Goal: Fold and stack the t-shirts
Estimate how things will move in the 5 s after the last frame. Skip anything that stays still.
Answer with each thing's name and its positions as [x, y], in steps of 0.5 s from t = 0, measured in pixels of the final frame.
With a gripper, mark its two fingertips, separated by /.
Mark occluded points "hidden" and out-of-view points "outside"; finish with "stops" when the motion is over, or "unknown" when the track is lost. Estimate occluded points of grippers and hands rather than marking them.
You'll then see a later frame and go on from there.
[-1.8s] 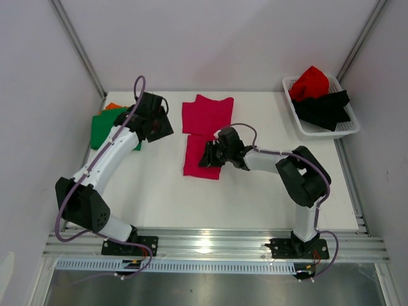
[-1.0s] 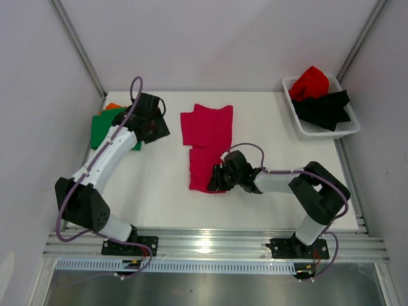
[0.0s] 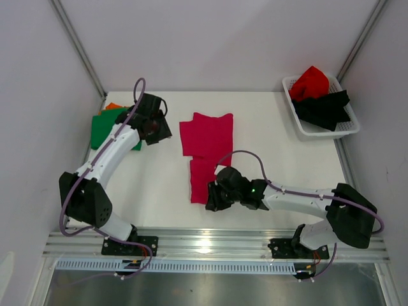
crimson t-shirt: [208, 156] [208, 156] [208, 157] [205, 163] stops
robot's left gripper: [158, 141]/[168, 137] [158, 141]/[168, 137] [154, 143]/[164, 138] [153, 143]/[163, 139] [153, 144]/[163, 139] [154, 144]/[163, 140] [154, 144]/[163, 139] [153, 145]/[163, 141] [154, 146]/[164, 142] [160, 160]/[169, 155] [162, 158]/[172, 153]
robot's right gripper: [206, 207]/[210, 206] [196, 180]/[200, 179] [193, 184]/[197, 183] [187, 195]/[191, 193] [188, 195]/[192, 194] [181, 200]/[185, 198] [181, 208]/[186, 206] [183, 214]/[187, 213] [181, 212]/[186, 210] [218, 196]/[226, 197] [219, 204]/[228, 207]

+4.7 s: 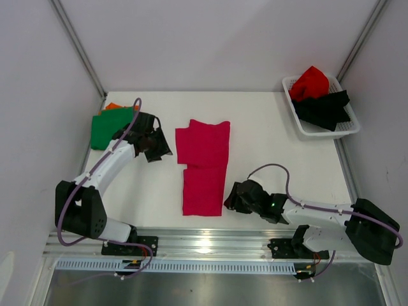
crimson t-shirt: [203, 165] [203, 165] [203, 165] [203, 165] [203, 165] [203, 165] [203, 166] [203, 166] [203, 166] [202, 157] [203, 142]
robot's left gripper: [162, 158]/[171, 153] [163, 158]/[172, 153] [163, 158]/[172, 153] [163, 159]/[172, 155] [173, 187]/[181, 182] [181, 206]/[188, 200] [173, 212]/[181, 206] [180, 208]/[187, 202] [183, 206]/[183, 206] [184, 197]/[184, 197] [192, 177]/[192, 177]
robot's right gripper: [225, 203]/[233, 204] [217, 205]/[226, 208] [213, 210]/[222, 213] [213, 211]/[217, 213] [215, 213]/[215, 213] [215, 213]/[215, 213] [214, 214]/[214, 214] [214, 214]/[214, 214] [214, 213]/[214, 213] [214, 200]/[214, 200] [221, 177]/[221, 177]

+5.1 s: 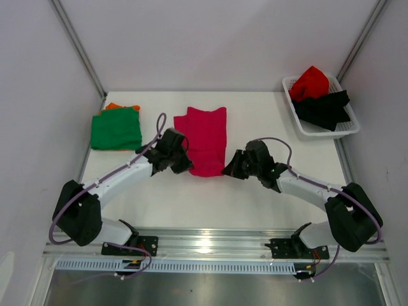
crimson t-shirt: [203, 139] [203, 130] [202, 128] stops
robot's left gripper: [192, 167]/[192, 167] [190, 133]/[190, 133] [189, 112]/[189, 112] [198, 107]/[198, 107] [199, 121]/[200, 120] [193, 124]/[198, 118] [188, 116]/[198, 107] [185, 122]/[195, 113] [185, 126]/[195, 117] [172, 119]/[184, 110] [162, 116]/[176, 109]
robot's right gripper: [223, 172]/[223, 172] [226, 133]/[226, 133] [220, 116]/[220, 116] [220, 112]/[220, 112] [223, 114]/[223, 114] [223, 115]/[223, 115] [223, 117]/[223, 117] [224, 122]/[228, 123] [223, 112]/[228, 113] [193, 125]/[197, 125] [196, 127]/[200, 127]

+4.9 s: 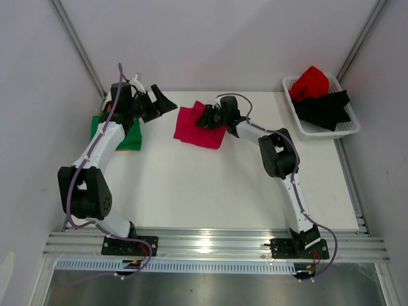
crimson t-shirt: [202, 126] [202, 126] [202, 126] [202, 126] [202, 126] [202, 126] [202, 129] [200, 132] [200, 132] [202, 137] [201, 155]
robot's left gripper: [162, 114]/[176, 106] [166, 127]/[180, 119] [172, 137]/[184, 129] [174, 140]/[186, 133] [173, 140]/[186, 133] [173, 145]/[186, 138] [174, 146]/[187, 139] [172, 147]/[185, 140] [164, 138]/[179, 131] [160, 135]/[176, 128] [159, 134]/[174, 127]
robot's right gripper: [196, 125]/[199, 125] [195, 119]/[199, 118] [199, 84]/[203, 83] [193, 114]/[197, 113] [195, 113]/[199, 112] [211, 105]/[215, 105] [203, 113]/[208, 113] [199, 130]/[204, 130] [186, 132]/[191, 131] [193, 142]/[197, 143] [196, 170]/[200, 169]

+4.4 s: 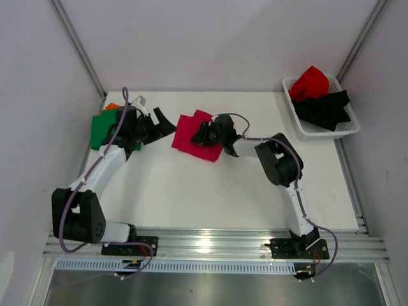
crimson t-shirt: [202, 135] [201, 153] [200, 170] [200, 181] [200, 181] [200, 181] [200, 181] [200, 181] [199, 180] [197, 167] [221, 149]
robot's left gripper: [161, 135]/[176, 129] [159, 134]/[174, 127] [158, 136]/[174, 128] [155, 150]/[172, 141] [161, 156]/[177, 147] [163, 156]/[179, 148] [157, 152]/[174, 144] [156, 152]/[173, 143] [155, 151]/[172, 142] stops
robot's right gripper: [192, 141]/[196, 141] [195, 165]/[199, 165] [196, 191]/[200, 190] [198, 186]/[202, 185] [199, 182]/[204, 181] [185, 170]/[189, 167] [191, 153]/[195, 152] [189, 144]/[193, 141] [193, 174]/[197, 172] [189, 159]/[193, 157] [224, 140]/[229, 141]

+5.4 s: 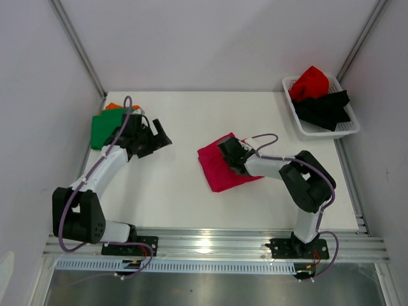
crimson t-shirt: [228, 164] [228, 164] [228, 165] [229, 165] [224, 167] [209, 172] [206, 169] [208, 167] stops
robot's left gripper: [153, 151]/[170, 142] [154, 153]/[171, 145] [154, 153]/[171, 145] [154, 153]/[171, 145] [154, 153]/[171, 145] [156, 154]/[173, 146] [164, 181]/[180, 170] [169, 190]/[184, 179] [172, 185]/[187, 175] [180, 189]/[194, 179] [190, 185]/[203, 176]
robot's right gripper: [230, 153]/[235, 156] [219, 125]/[226, 125] [224, 147]/[231, 145] [240, 158]/[246, 157] [234, 167]/[240, 166] [214, 171]/[219, 170] [216, 161]/[222, 161] [222, 152]/[228, 152] stops

